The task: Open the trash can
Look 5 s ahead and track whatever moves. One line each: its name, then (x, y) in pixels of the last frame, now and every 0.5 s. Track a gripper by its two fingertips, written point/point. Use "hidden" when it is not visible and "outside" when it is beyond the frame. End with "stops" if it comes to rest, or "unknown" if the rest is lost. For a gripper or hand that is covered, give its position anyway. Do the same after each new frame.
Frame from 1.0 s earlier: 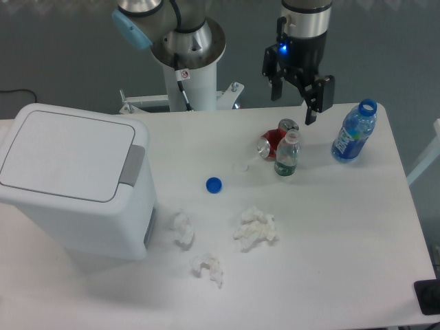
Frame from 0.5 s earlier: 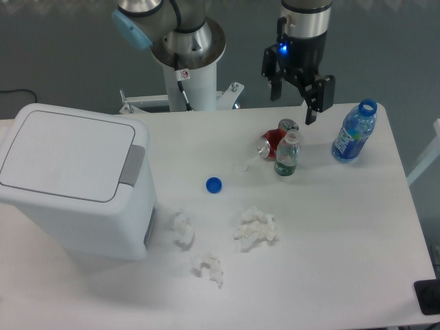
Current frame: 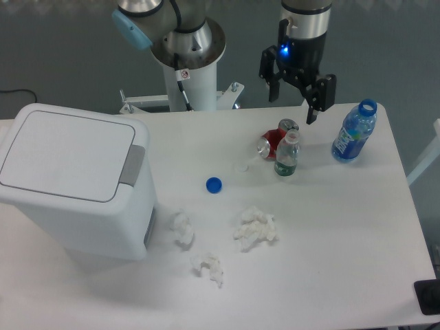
white trash can lid: (67, 155) (67, 155) (67, 155) (67, 155) (67, 155) (67, 155) (67, 155) (67, 155) (67, 155) (63, 152) (25, 123)
gripper: (309, 121)/(274, 101) (300, 121)/(257, 107) (274, 134)/(223, 124) (239, 148)/(186, 140) (212, 170)/(159, 161) (198, 175)/(146, 165) (188, 179)/(137, 168) (184, 180)/(133, 168) (183, 181)/(133, 169) (185, 185)/(135, 173) (186, 187)/(137, 175)

